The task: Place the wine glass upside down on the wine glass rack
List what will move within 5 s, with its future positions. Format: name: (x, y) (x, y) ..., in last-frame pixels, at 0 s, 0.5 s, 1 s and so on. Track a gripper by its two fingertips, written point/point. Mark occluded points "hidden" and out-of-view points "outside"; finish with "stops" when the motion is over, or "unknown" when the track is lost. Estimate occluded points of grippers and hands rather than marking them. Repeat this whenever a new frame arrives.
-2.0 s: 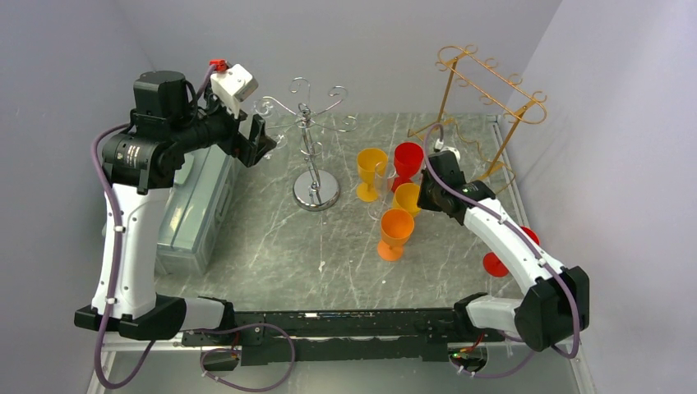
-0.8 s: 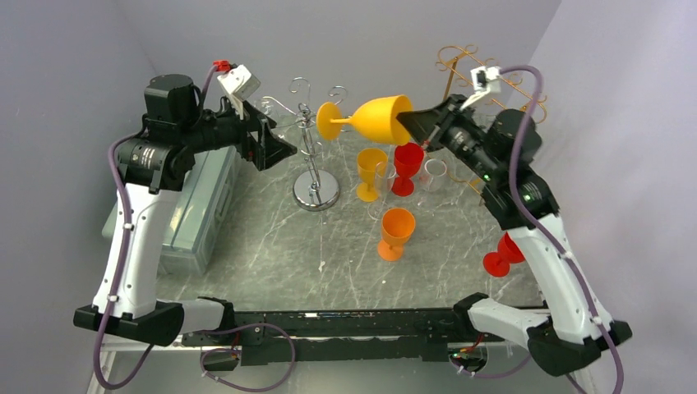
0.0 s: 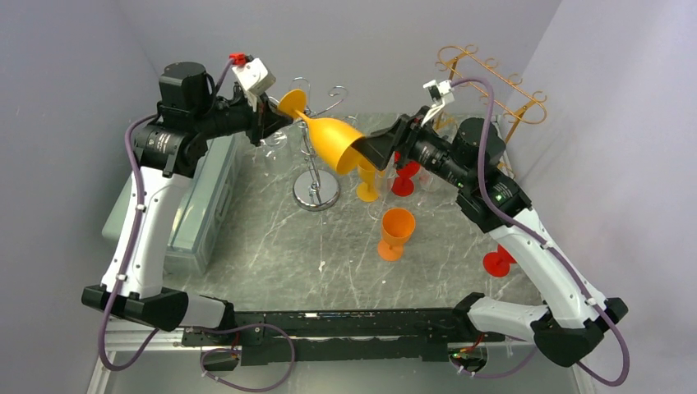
yellow wine glass: (326, 134) (307, 169) (308, 174) (308, 170) (321, 163) (335, 156) (325, 160) (316, 160) (313, 163) (314, 169) (319, 166)
robot's left gripper: (293, 119)/(293, 119) (283, 128)/(283, 128) (290, 132)/(290, 132) (292, 128)/(292, 132) (285, 100)/(297, 146) (277, 108)/(292, 152) (277, 110)/(291, 155) (277, 113)/(291, 157) (275, 114)/(289, 158) stops
robot's right gripper: (354, 140)/(372, 133) (368, 173)/(388, 148) (313, 197)/(327, 172) (306, 195)/(316, 179) (329, 191)/(345, 178) (330, 180)/(348, 170) (321, 182)/(338, 173) (311, 181)/(327, 171) (306, 185)/(320, 173) (310, 191)/(323, 177) (312, 189)/(326, 175)

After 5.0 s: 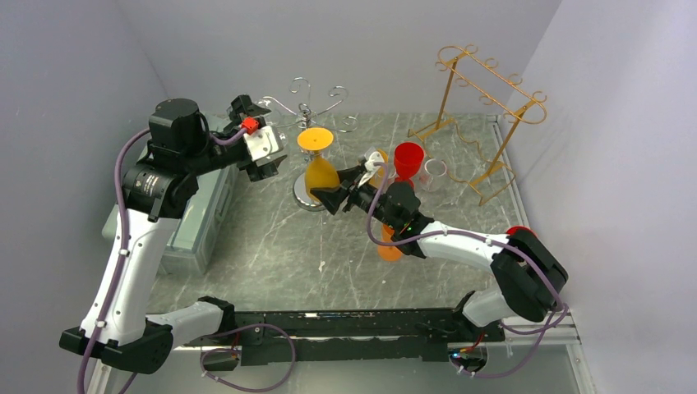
yellow wine glass: (319, 165) (317, 167) (316, 168) (316, 169) (316, 167) (316, 167) (317, 167) (306, 162) (294, 159) (286, 157) (285, 158)
clear wine glass: (272, 130) (272, 130) (272, 130) (272, 130) (272, 130) (272, 130) (273, 130) (275, 124) (282, 119) (286, 115) (286, 115)
robot's left gripper: (271, 113)/(286, 155) (270, 112)/(286, 154) (273, 110)/(289, 151) (288, 98)/(296, 110) (298, 96)/(305, 108) (299, 102)/(305, 112) (301, 104)/(304, 111) (301, 98)/(305, 104) stops
robot's right gripper: (312, 188)/(326, 174) (310, 192)/(329, 177) (317, 196)/(339, 178) (359, 111)/(379, 105) (349, 113)/(366, 112) (349, 116)/(359, 115) (352, 119)/(355, 119) (347, 121)/(350, 121) (336, 131)/(339, 131) (328, 136)/(342, 135) (354, 104)/(372, 105)

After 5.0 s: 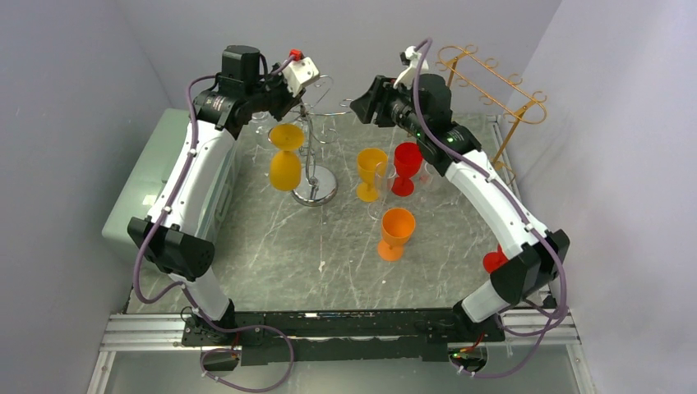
yellow wine glass: (285, 158) (285, 158) (286, 158) (278, 160) (273, 160) (276, 158) (278, 156) (279, 155) (277, 155) (274, 150) (273, 147)
clear wine glass: (286, 115) (286, 115) (286, 115) (288, 115) (293, 114) (298, 113) (300, 112) (300, 112) (301, 112) (307, 111) (310, 110)
robot's left gripper: (297, 96)/(301, 101) (297, 95)/(301, 101) (296, 93)/(300, 99) (297, 92)/(300, 98) (301, 88)/(304, 93) (299, 80)/(308, 94) (285, 79)/(304, 106) (299, 99)/(316, 119) (305, 109)/(310, 114) stops
robot's right gripper: (353, 104)/(370, 105) (348, 103)/(361, 104) (350, 102)/(353, 103) (351, 109)/(354, 110) (344, 119)/(346, 120) (357, 115)/(359, 117) (357, 116)/(358, 117) (357, 116)/(359, 117) (356, 117)/(358, 118) (355, 123)/(357, 124) (354, 127)/(355, 129)

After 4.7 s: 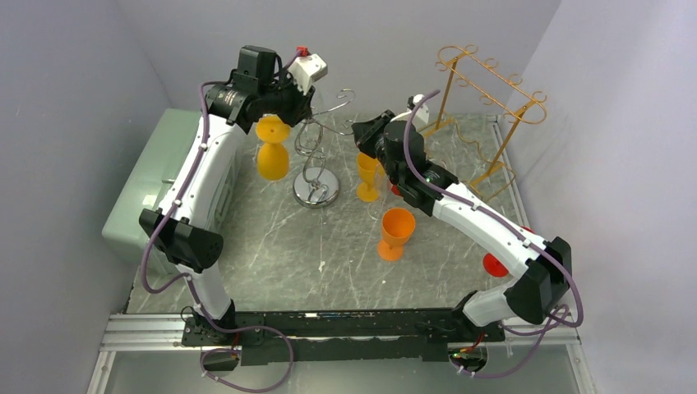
red wine glass: (406, 169) (406, 169) (406, 169) (406, 169) (406, 169) (408, 157) (411, 140) (414, 123) (411, 110) (384, 123) (367, 127)
robot's left gripper: (308, 110)/(312, 114) (307, 104)/(314, 112) (302, 95)/(316, 111) (291, 77)/(314, 105) (270, 102)/(295, 133) (269, 112)/(293, 143) (269, 112)/(293, 143) (271, 113)/(294, 144) (278, 116)/(301, 146) (292, 121)/(311, 151) (304, 117)/(321, 145)
robot's right gripper: (354, 127)/(356, 128) (353, 128)/(354, 129) (357, 127)/(368, 133) (380, 119)/(397, 127) (410, 119)/(428, 127) (410, 139)/(426, 143) (415, 150)/(424, 153) (424, 140)/(425, 140) (435, 95)/(436, 95) (407, 110)/(408, 110) (387, 114)/(387, 114)

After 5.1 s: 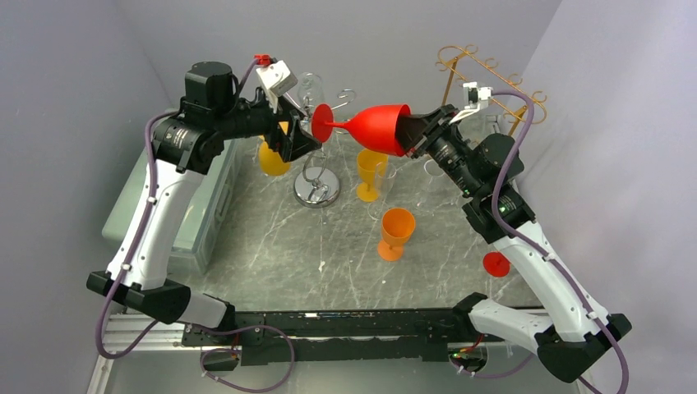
red wine glass: (365, 127) (351, 129) (339, 132) (337, 158) (345, 159) (361, 144) (380, 124) (369, 125) (359, 130) (349, 140) (346, 145)
robot's left gripper: (305, 117)/(322, 144) (317, 115)/(317, 115) (309, 98)/(309, 98) (325, 119)/(325, 119) (338, 121)/(338, 121) (343, 104)/(344, 115) (319, 74)/(334, 119) (303, 78)/(324, 121) stops
robot's right gripper: (385, 115)/(386, 114) (364, 126)/(372, 123) (375, 154)/(402, 135) (349, 160)/(369, 137) (343, 180)/(357, 156) (348, 160)/(358, 149) (373, 136)/(391, 125) (361, 138)/(378, 128) (349, 140)/(365, 129) (342, 148)/(357, 136) (340, 159)/(354, 146)

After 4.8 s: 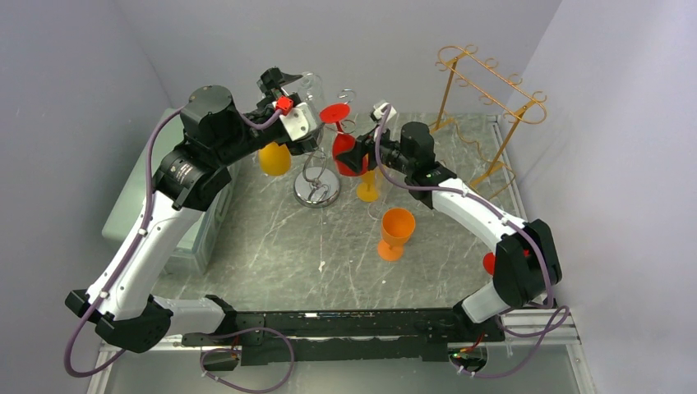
clear champagne flute: (381, 192) (381, 192) (381, 192) (381, 192) (381, 192) (385, 184) (394, 162) (404, 141) (409, 128) (390, 131) (378, 137)
robot's left gripper: (302, 78)/(324, 121) (303, 78)/(325, 121) (303, 79)/(324, 122) (303, 80)/(324, 122) (303, 83)/(324, 125) (302, 86)/(323, 128) (299, 89)/(319, 131) (298, 95)/(320, 136) (306, 109)/(327, 149) (316, 118)/(335, 152) (328, 113)/(328, 113)
robot's right gripper: (338, 155)/(353, 142) (339, 165)/(353, 152) (343, 165)/(357, 154) (342, 170)/(364, 157) (370, 155)/(392, 148) (385, 162)/(402, 161) (387, 168)/(394, 168) (410, 147)/(411, 147) (450, 116)/(451, 115) (424, 117)/(425, 117) (412, 131)/(413, 130)

